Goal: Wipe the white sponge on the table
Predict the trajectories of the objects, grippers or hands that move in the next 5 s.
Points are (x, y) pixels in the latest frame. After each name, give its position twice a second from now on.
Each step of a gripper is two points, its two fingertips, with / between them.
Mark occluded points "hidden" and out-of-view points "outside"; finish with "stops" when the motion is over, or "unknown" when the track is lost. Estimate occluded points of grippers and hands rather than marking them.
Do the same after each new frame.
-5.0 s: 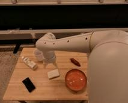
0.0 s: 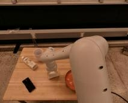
robot's right gripper: (47, 74)/(58, 73) (49, 75)/(56, 74) (52, 74)/(54, 74) (51, 74)/(54, 74) (51, 74)/(54, 74) (51, 74)/(54, 74) (51, 74)/(54, 74) (50, 74)/(60, 72) (49, 76)/(62, 70) (48, 79)/(59, 72) (49, 82)/(60, 74)

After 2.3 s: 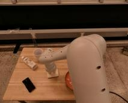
robot's right gripper: (51, 74)/(54, 74) (51, 74)/(54, 74) (50, 75)/(56, 73) (49, 75)/(62, 70) (48, 78)/(60, 71) (49, 81)/(60, 73) (51, 80)/(61, 73) (52, 79)/(61, 72) (54, 77)/(58, 74) (55, 76)/(56, 75) (55, 75)/(56, 75)

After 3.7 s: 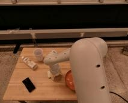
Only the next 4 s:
white sponge: (53, 74) (53, 74) (52, 73) (52, 73) (51, 73) (51, 73) (50, 73) (50, 73) (49, 73)
robot's right gripper: (53, 78)/(60, 73) (55, 76)/(56, 75) (55, 76)/(56, 75) (55, 75)/(55, 75) (54, 75)/(55, 75) (54, 75)/(54, 75) (53, 75)/(54, 75) stops

